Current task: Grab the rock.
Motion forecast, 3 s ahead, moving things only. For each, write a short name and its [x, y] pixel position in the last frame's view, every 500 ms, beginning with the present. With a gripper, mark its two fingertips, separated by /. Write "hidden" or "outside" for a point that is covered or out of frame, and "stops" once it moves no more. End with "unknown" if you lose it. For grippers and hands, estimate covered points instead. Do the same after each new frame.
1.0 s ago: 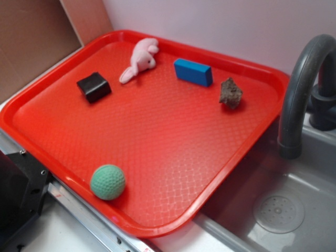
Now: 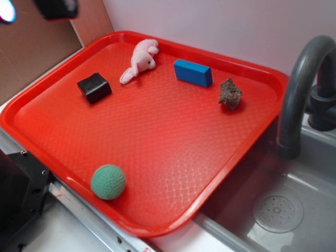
brown rock: [230, 93] [230, 93] [230, 93] [230, 93] [230, 93] [222, 85] [184, 43]
black robot gripper: [8, 22]/[48, 19] [97, 37]/[138, 31] [153, 52]/[189, 50] [185, 76]/[218, 77] [217, 100]/[246, 104] [210, 91]/[234, 95] [172, 51]/[199, 51]

